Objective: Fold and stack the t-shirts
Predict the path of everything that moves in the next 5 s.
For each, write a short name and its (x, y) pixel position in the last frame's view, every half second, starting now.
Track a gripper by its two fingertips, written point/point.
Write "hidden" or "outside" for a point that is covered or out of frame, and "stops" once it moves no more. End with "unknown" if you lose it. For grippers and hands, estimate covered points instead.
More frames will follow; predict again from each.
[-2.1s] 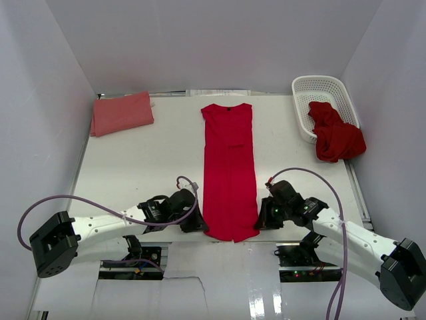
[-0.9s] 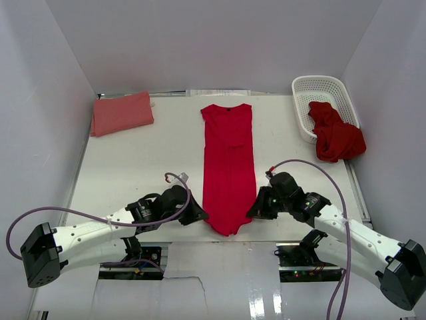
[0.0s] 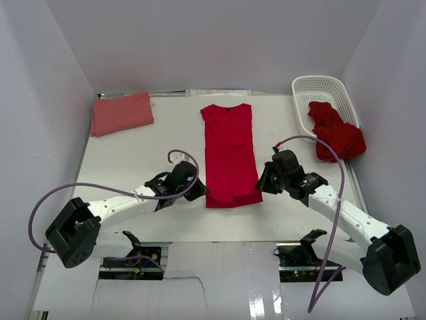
bright red t-shirt: (230, 157) (230, 152) (230, 150) (230, 148) stops
robot's left gripper: (208, 190)/(208, 190) (209, 172)/(209, 172) (209, 161)/(209, 161) (210, 152)/(210, 152) (210, 149)/(210, 149) (210, 148)/(210, 148) (210, 148)/(210, 148) (198, 147)/(213, 139) (209, 149)/(209, 149) (223, 169)/(223, 169) (230, 179)/(230, 179)
robot's right gripper: (256, 186)/(256, 186) (254, 174)/(254, 174) (252, 164)/(252, 164) (252, 155)/(252, 155) (251, 150)/(251, 150) (249, 148)/(249, 148) (248, 145)/(249, 145) (243, 140)/(259, 143) (244, 151)/(244, 151) (232, 164)/(232, 164) (229, 166)/(229, 166)

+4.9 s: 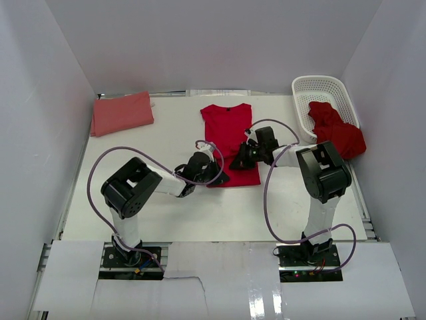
bright red t-shirt: (230, 146) (230, 147) (230, 149) (229, 151) (228, 152) (228, 152) (229, 153) (231, 156) (232, 165) (231, 178) (230, 176)
robot's left gripper: (229, 179)/(229, 179) (230, 181)/(230, 181) (228, 184)/(228, 184) (216, 183)/(225, 182) (199, 198)/(211, 194) (201, 195)/(211, 188) (203, 191)/(211, 185) (208, 189)/(208, 189) (212, 210)/(212, 210) (208, 216)/(208, 216) (205, 207)/(205, 207)
robot's right gripper: (229, 167)/(229, 167) (227, 155)/(227, 155) (219, 113)/(219, 113) (242, 164)/(257, 166) (250, 194)/(263, 200) (248, 185)/(256, 191) (254, 188)/(254, 188) (255, 188)/(255, 188) (256, 207)/(256, 207) (260, 214)/(260, 214) (259, 203)/(259, 203)

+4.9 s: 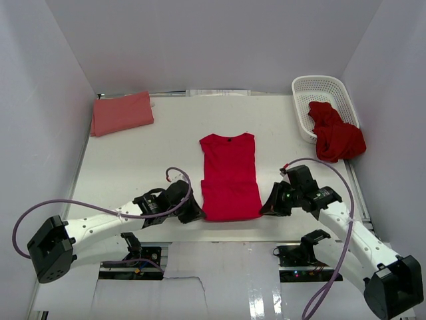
bright red t-shirt: (230, 178) (229, 168) (228, 164) (227, 159) (228, 157) (229, 154) (230, 151) (229, 145) (230, 141) stops
robot's left gripper: (205, 215)/(205, 215) (202, 185)/(202, 185) (208, 166)/(208, 166) (200, 152)/(200, 152) (206, 147)/(206, 147) (205, 132)/(205, 132) (208, 134)/(208, 134) (208, 120)/(208, 120) (201, 117)/(211, 110) (208, 110)/(208, 110) (224, 128)/(224, 128)
robot's right gripper: (260, 212)/(260, 212) (257, 186)/(257, 186) (254, 170)/(254, 170) (254, 159)/(254, 159) (255, 149)/(255, 149) (254, 136)/(254, 136) (252, 132)/(252, 132) (253, 126)/(253, 126) (247, 118)/(262, 124) (252, 113)/(252, 113) (241, 126)/(241, 126)

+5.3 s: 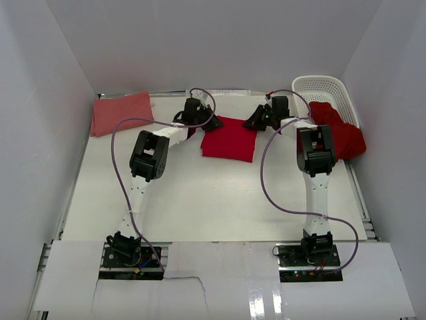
bright red t-shirt: (229, 139) (228, 139) (228, 139) (228, 139) (228, 139) (226, 138) (208, 131) (180, 121) (147, 109) (125, 102) (127, 108)
robot's left gripper: (222, 124)/(222, 124) (218, 121)/(218, 121) (214, 123)/(216, 123) (193, 119)/(204, 114) (201, 130)/(211, 125) (211, 131)/(211, 131) (198, 119)/(198, 119) (157, 99)/(157, 99) (135, 88)/(135, 88) (108, 83)/(108, 83) (111, 104)/(111, 104)
robot's right gripper: (244, 125)/(244, 125) (244, 123)/(244, 123) (235, 155)/(235, 155) (240, 146)/(240, 146) (244, 141)/(244, 141) (244, 142)/(244, 142) (245, 142)/(245, 142) (246, 147)/(246, 147) (246, 150)/(246, 150) (245, 151)/(245, 151) (245, 156)/(245, 156)

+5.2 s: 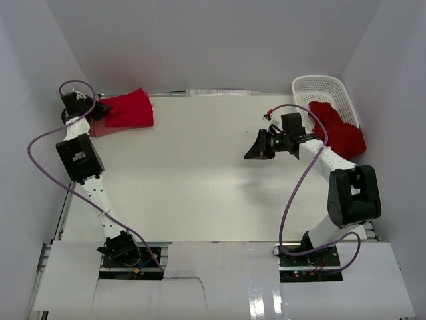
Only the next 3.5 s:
robot's left gripper: (110, 108)/(110, 108) (104, 99)/(108, 93) (120, 78)/(131, 74) (122, 82)/(122, 82) (116, 114)/(116, 114) (108, 95)/(116, 92) (85, 109)/(107, 95) (99, 151)/(122, 141)
robot's right gripper: (245, 157)/(245, 157) (243, 163)/(243, 163) (239, 167)/(239, 167) (239, 168)/(239, 168) (240, 169)/(240, 169) (241, 169)/(241, 169) (244, 168)/(244, 168) (243, 171)/(256, 169)

